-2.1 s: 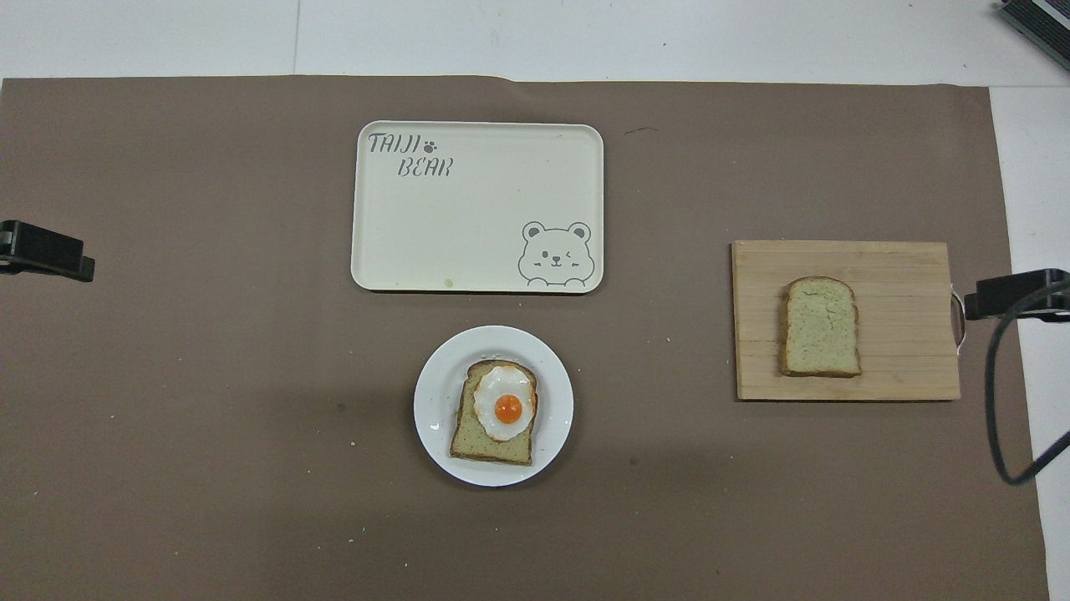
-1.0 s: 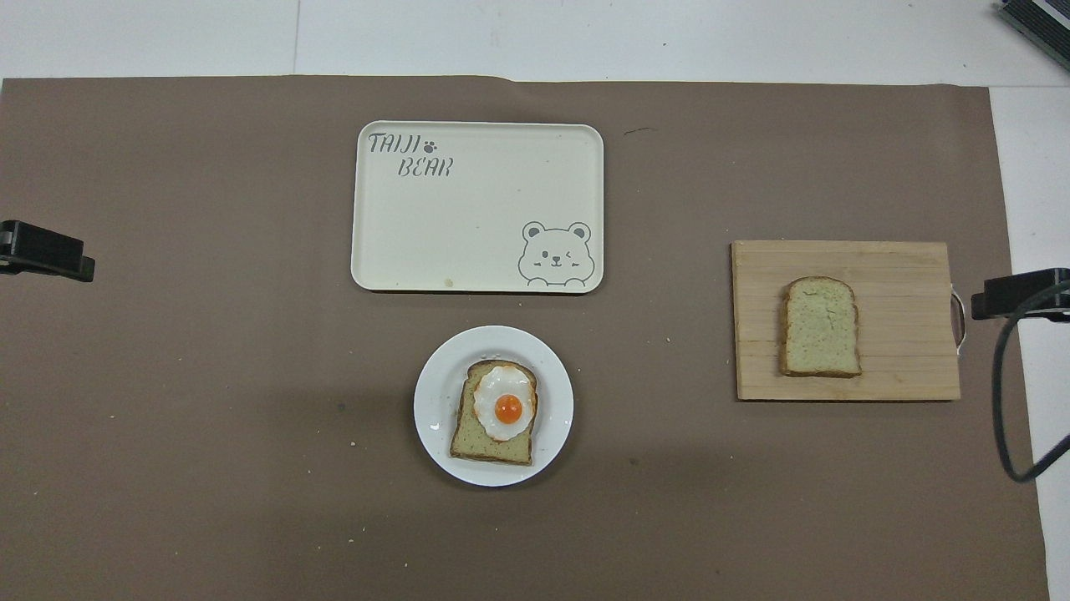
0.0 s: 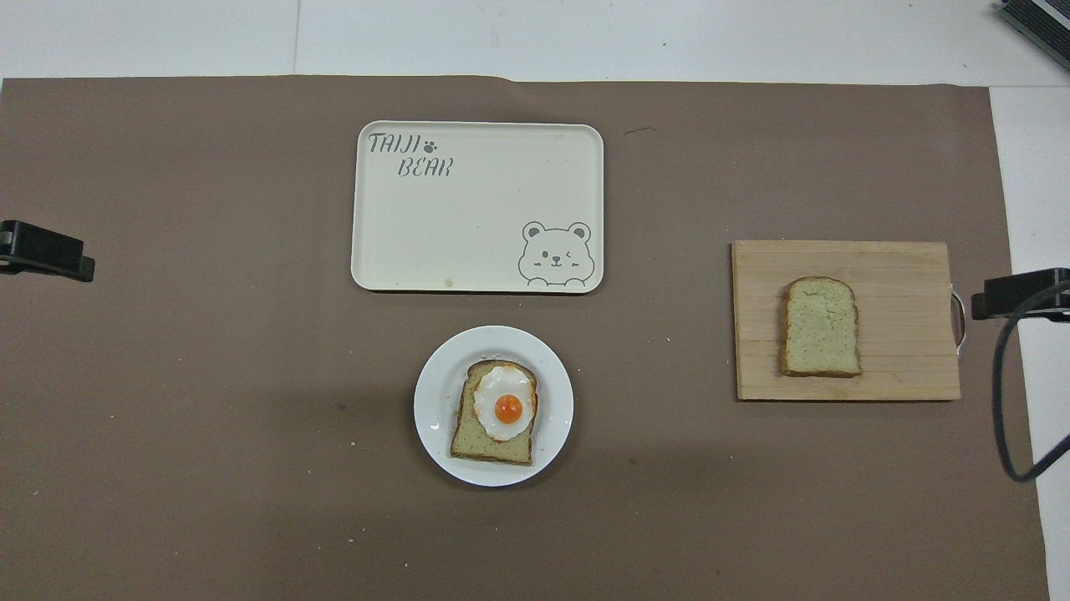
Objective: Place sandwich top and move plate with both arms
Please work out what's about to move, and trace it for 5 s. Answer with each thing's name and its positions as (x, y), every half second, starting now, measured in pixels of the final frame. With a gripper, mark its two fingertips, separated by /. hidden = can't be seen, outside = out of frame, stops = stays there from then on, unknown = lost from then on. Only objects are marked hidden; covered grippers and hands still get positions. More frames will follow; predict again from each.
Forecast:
robot's right gripper: outside/(981, 306) outside/(981, 306) outside/(981, 306) outside/(981, 306) outside/(977, 309) (1055, 296)/(957, 289) (1005, 268)/(919, 260) (942, 261)/(872, 254) (921, 296)/(859, 293) (897, 320)/(840, 314) (881, 329)/(828, 323)

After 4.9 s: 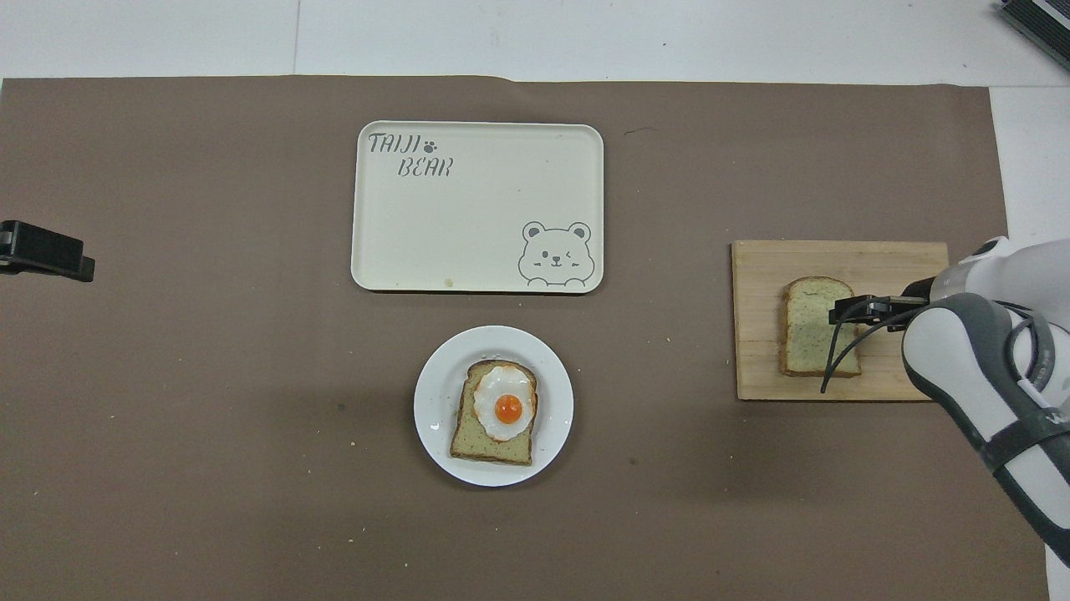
plain bread slice: (821, 327) (821, 327) (824, 327) (825, 327) (830, 320) (839, 308) (855, 306) (850, 319) (738, 334) (621, 350) (546, 367)
robot's right gripper: (883, 327)/(829, 321) (862, 329)/(827, 326) (847, 326)/(839, 326) (847, 326)/(841, 326) (852, 317)/(847, 316) (867, 304)/(861, 304) (893, 297)/(887, 297) (896, 312)/(889, 312) (760, 334)/(753, 333) (658, 348)/(651, 347) (577, 367)/(571, 366)

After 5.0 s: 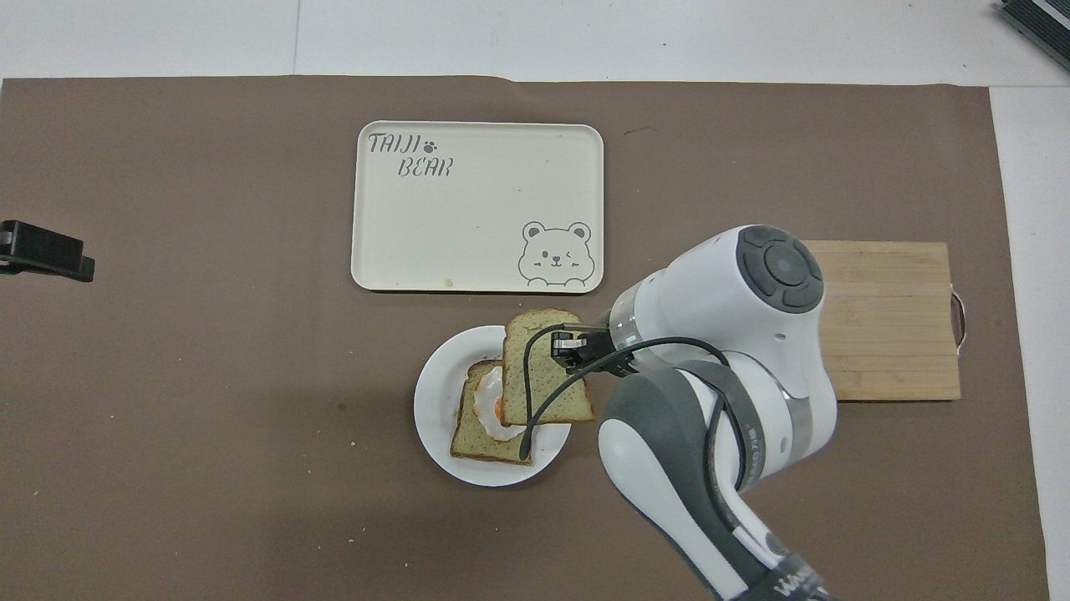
plain bread slice: (547, 367) (522, 376) (488, 394) stops
robot's left gripper: (80, 270)/outside (80, 270)/outside (80, 270)/outside (80, 270)/outside (80, 270)/outside (80, 270)/outside (96, 270)/(1, 271) (212, 316)/(145, 321) (306, 359)/(259, 361) (404, 400)/(364, 399) (430, 410)/(395, 409)
robot's right gripper: (579, 366)/(572, 366) (523, 381)/(517, 381) (516, 393)/(510, 393) (528, 387)/(501, 384) (582, 343)/(519, 337) (669, 317)/(603, 313) (778, 304)/(707, 294) (909, 301)/(828, 293) (997, 289)/(907, 274) outside/(976, 292) outside/(1000, 299)

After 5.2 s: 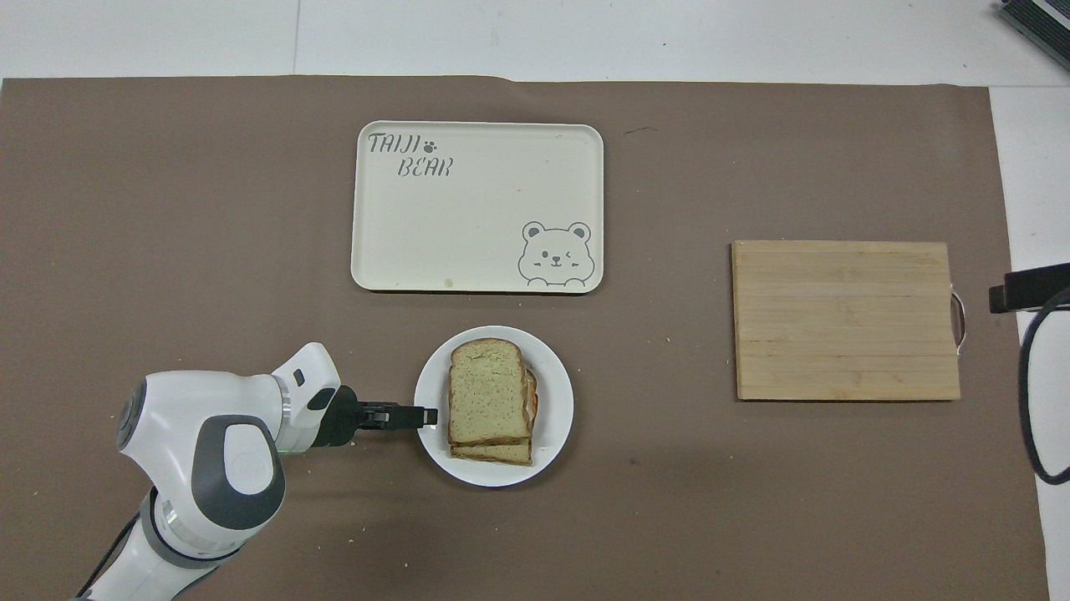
plain bread slice: (488, 392) (493, 393) (491, 375) (456, 307) (447, 246) (454, 216) (465, 200) stops
round white plate: (493, 406) (498, 406) (495, 388) (460, 324) (451, 264) (458, 234) (470, 216) stops
bread slice with egg topping: (495, 412) (500, 413) (495, 395) (459, 330) (451, 269) (458, 239) (470, 221) stops
fried egg: (505, 402) (510, 403) (507, 384) (472, 319) (464, 257) (470, 227) (480, 210) stops
robot's left gripper: (428, 413)/(404, 412) (452, 421)/(439, 421) (433, 396)/(430, 396) (389, 328)/(387, 329) (387, 252)/(385, 253) (405, 230)/(402, 232) (401, 212)/(383, 226) (337, 198)/(296, 219) (217, 220)/(152, 229) (119, 245)/(29, 249) (107, 258)/(11, 261)

